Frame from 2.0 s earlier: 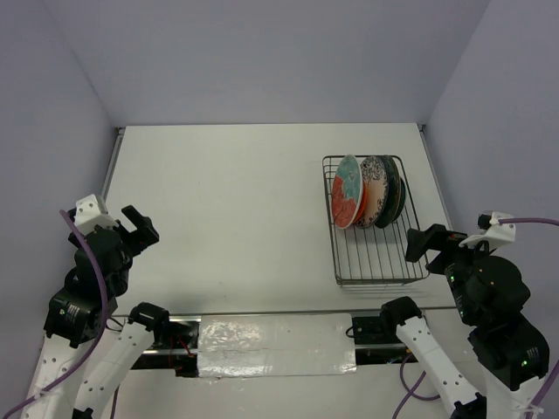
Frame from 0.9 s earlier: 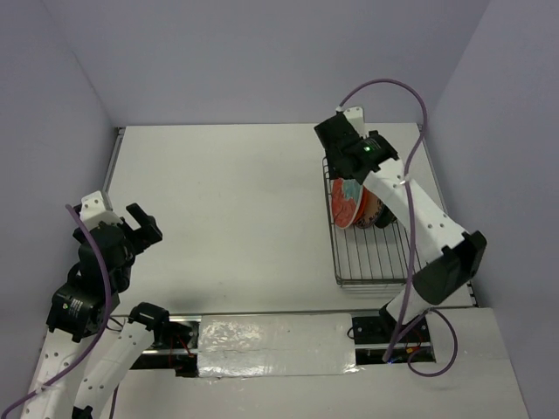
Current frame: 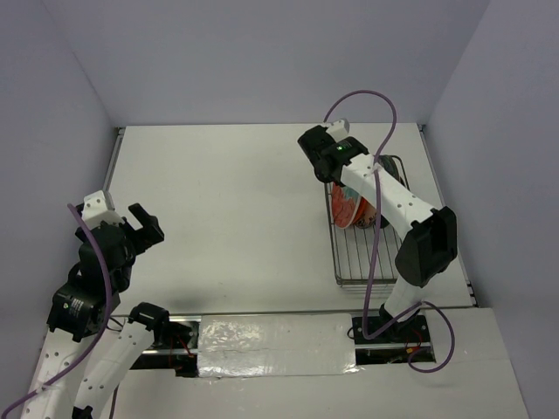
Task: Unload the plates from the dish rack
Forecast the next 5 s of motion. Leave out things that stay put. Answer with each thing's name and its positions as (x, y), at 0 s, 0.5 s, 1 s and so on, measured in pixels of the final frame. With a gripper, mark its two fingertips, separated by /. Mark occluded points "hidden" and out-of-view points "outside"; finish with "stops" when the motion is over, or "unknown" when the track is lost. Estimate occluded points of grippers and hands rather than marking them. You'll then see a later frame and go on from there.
red and teal flower plate: (346, 190) (347, 190) (355, 179) (332, 179) (303, 194) (289, 206) (269, 199) (238, 189) (227, 198) (235, 189) (236, 192)
robot's left gripper: (121, 230)/(154, 216) (121, 230)/(154, 216) (122, 229)/(154, 216) (182, 200)/(209, 200) (248, 198)/(261, 203) (249, 204)/(268, 209) (259, 214)/(259, 214) (220, 207)/(220, 207) (206, 212)/(206, 212) (210, 206)/(218, 197) (180, 198)/(200, 179)
robot's right gripper: (361, 178)/(364, 177) (359, 176)/(362, 175) (365, 160)/(367, 160) (367, 149)/(369, 149) (318, 178)/(319, 178) (314, 175)/(315, 174) (321, 174)/(324, 173) (327, 165)/(353, 166) (355, 168)/(388, 171) (366, 164)/(394, 163) (378, 173)/(391, 171)

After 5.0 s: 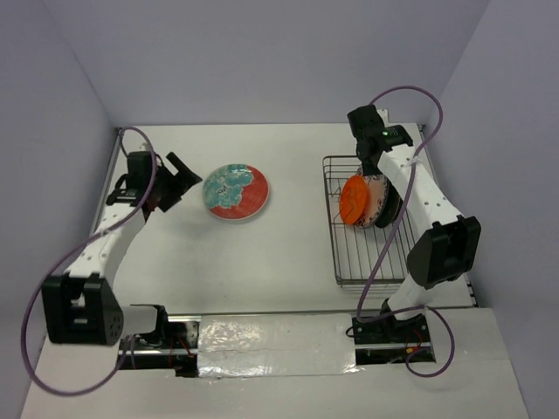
white plate with dark floral rim: (371, 191) (369, 191) (372, 188) (387, 158) (314, 197) (278, 204) (256, 186) (225, 177) (233, 191) stops
robot's left gripper: (180, 198)/(200, 179) (162, 211)/(188, 200) (165, 214)/(191, 205) (190, 206)/(212, 203) (234, 184)/(245, 196) (244, 197)/(255, 201) (217, 192)/(219, 191) (209, 184)/(211, 183) (212, 217)/(230, 201) (202, 216)/(225, 204) (190, 205)/(216, 201)
robot's right gripper: (378, 173)/(391, 171) (386, 175)/(388, 174) (386, 168)/(387, 168) (411, 138)/(413, 138) (341, 175)/(342, 175) (312, 175)/(312, 175) (336, 156)/(367, 158) (351, 167)/(385, 169) (366, 167)/(402, 168) (378, 181)/(409, 178) (400, 181)/(402, 181)

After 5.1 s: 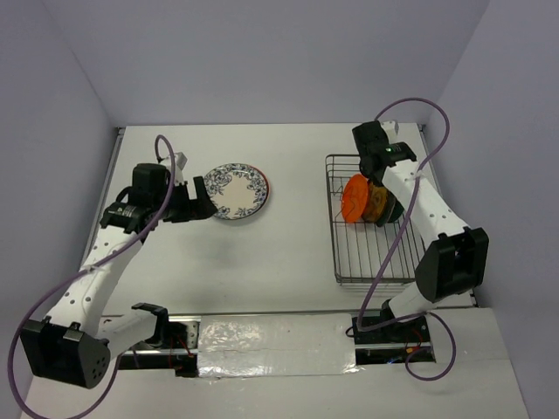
large dark teal plate: (385, 189) (387, 185) hidden (285, 196) (246, 194) (225, 179) (231, 184) (237, 187) stops
small orange plate: (355, 198) (355, 198) (355, 198) (355, 198) (355, 198) (355, 198) (355, 198) (355, 198) (355, 198) (360, 187) (327, 210)
robot's left gripper: (189, 212)/(216, 209) (188, 221)/(215, 219) (218, 203)/(236, 205) (227, 188)/(239, 200) (232, 196)/(233, 196) (205, 184)/(205, 184) (205, 194)/(217, 179) (208, 207)/(229, 191) (180, 199)/(205, 186) (181, 214)/(206, 210) (169, 217)/(196, 212)
robot's right gripper: (399, 182)/(399, 182) (403, 168)/(403, 168) (424, 124)/(425, 124) (317, 185)/(317, 185) (282, 176)/(306, 164) (348, 164)/(380, 164) (349, 175)/(383, 173) (351, 186)/(382, 185) (359, 185)/(372, 184) (371, 186)/(371, 186) (359, 152)/(359, 152)

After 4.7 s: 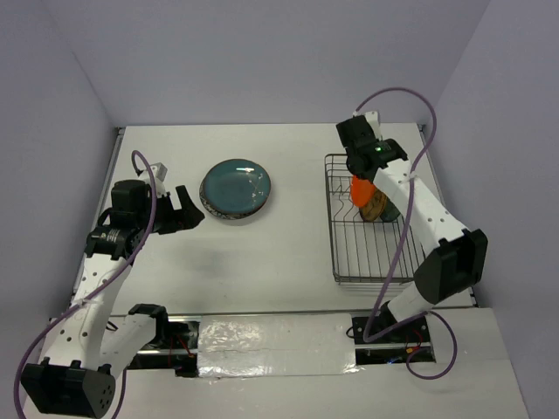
small orange plate: (362, 182) (308, 224) (270, 251) (265, 251) stops
small yellow patterned plate: (373, 197) (373, 197) (373, 197) (373, 197) (373, 197) (373, 197) (379, 186) (341, 180) (281, 211) (266, 241) (265, 246)
robot's left gripper: (176, 219)/(202, 214) (164, 216)/(192, 211) stops
robot's right gripper: (377, 171)/(377, 171) (322, 188)/(322, 188) (283, 237)/(285, 237) (290, 220)/(314, 216) (374, 193)/(399, 193) (387, 197)/(392, 197) (393, 193)/(393, 193) (387, 153)/(387, 153) (295, 222)/(296, 222) (283, 239)/(283, 239) (278, 234)/(297, 230)

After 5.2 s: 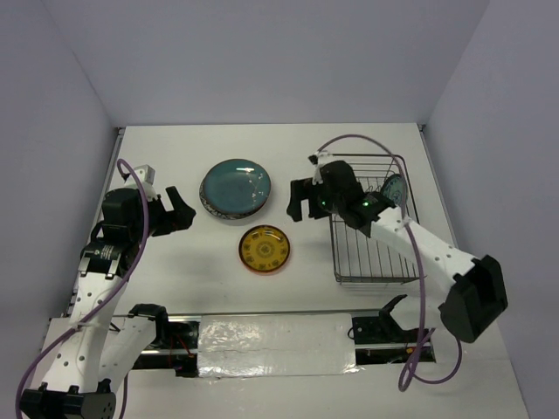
small blue-green patterned plate: (393, 197) (393, 197) (395, 196) (397, 194) hidden (282, 198) (262, 243) (268, 244) (264, 247) stops
robot's left gripper: (165, 215)/(193, 210) (169, 216)/(197, 212) (171, 216)/(199, 213) (172, 217)/(200, 213) (172, 217)/(199, 213) (164, 217)/(192, 211) (161, 217)/(190, 211) (162, 217)/(191, 211) (147, 221)/(177, 211) (117, 224)/(149, 209) (118, 228)/(150, 213)
robot's right gripper: (289, 210)/(316, 204) (386, 187)/(417, 189) (399, 194)/(411, 193) (406, 188)/(407, 188) (403, 158)/(405, 158) (299, 192)/(300, 191) (274, 233)/(276, 233) (269, 236)/(292, 229) (315, 208)/(348, 202) (392, 219)/(427, 223) (403, 229)/(437, 234)

